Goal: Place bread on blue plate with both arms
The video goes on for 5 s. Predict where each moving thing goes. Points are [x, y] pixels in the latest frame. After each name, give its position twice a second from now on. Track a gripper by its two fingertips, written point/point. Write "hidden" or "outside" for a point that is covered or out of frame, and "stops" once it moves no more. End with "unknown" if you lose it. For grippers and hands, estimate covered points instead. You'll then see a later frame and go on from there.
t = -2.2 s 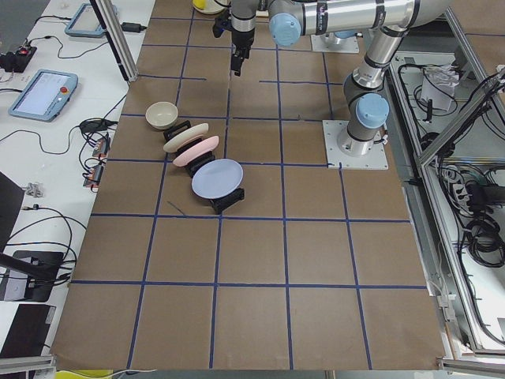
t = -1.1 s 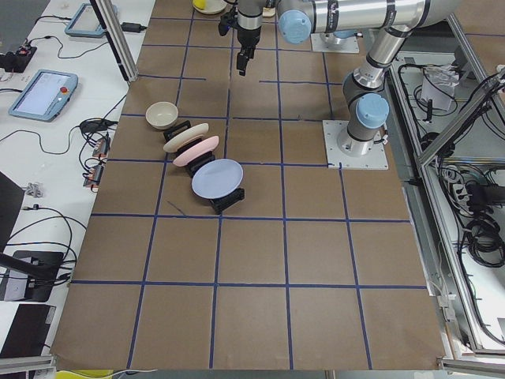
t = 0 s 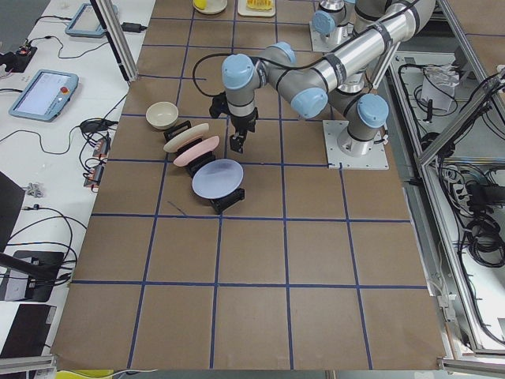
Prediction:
blue plate: [217, 178] [217, 178] [217, 178] [217, 178] [217, 178] [217, 178] [217, 176] [216, 169] [221, 156] [228, 122] [230, 91]
robot's left gripper: [239, 156]/[250, 136] [218, 190]/[229, 169] [206, 197]/[217, 176] [202, 198]/[214, 178] [198, 200]/[210, 180] [200, 202]/[210, 183] [201, 196]/[204, 191] [198, 189]/[199, 188] [207, 170]/[207, 168] [219, 134]/[220, 133] [216, 106]/[217, 104]
robot's right gripper: outside [259, 3]/outside [257, 7]/outside [256, 8]/[257, 2] [256, 8]/[256, 6] outside outside outside outside outside outside

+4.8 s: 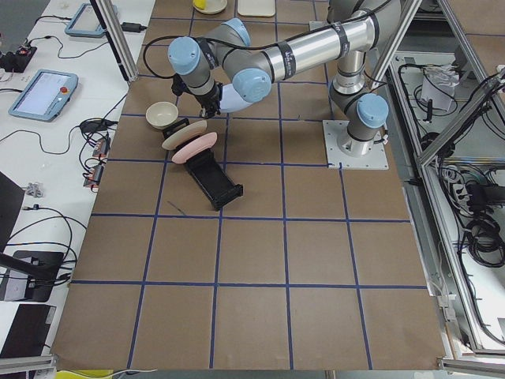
blue plate: [233, 98] [228, 83] [223, 69] [225, 61] [235, 60] [240, 67] [243, 77] stops
yellow ridged bread: hidden hidden hidden hidden hidden hidden [252, 5] [249, 26] [245, 44] [244, 54] [242, 63]
robot's left gripper: [219, 116]/[220, 115] [215, 97]/[215, 96] [214, 82]/[214, 81] [228, 69]/[228, 68] [240, 71]/[239, 70] [244, 77]/[241, 67] [228, 93]/[229, 78] [231, 97]/[233, 80] [241, 83]/[241, 66] stops
robot's right gripper: outside outside outside outside outside outside [251, 3]/[251, 2] [244, 32]/[243, 31] [240, 55]/[240, 54] [241, 67]/[241, 66] [239, 72]/[239, 71]

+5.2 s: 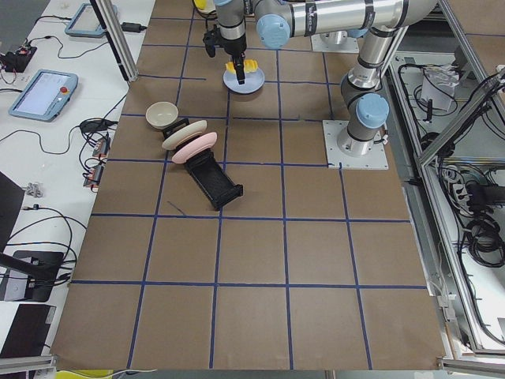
robot's right gripper: [239, 74]/[238, 72] [241, 76]/[236, 69] [238, 68]/[232, 58] [229, 40]/[225, 31] [233, 7]/outside outside outside stops

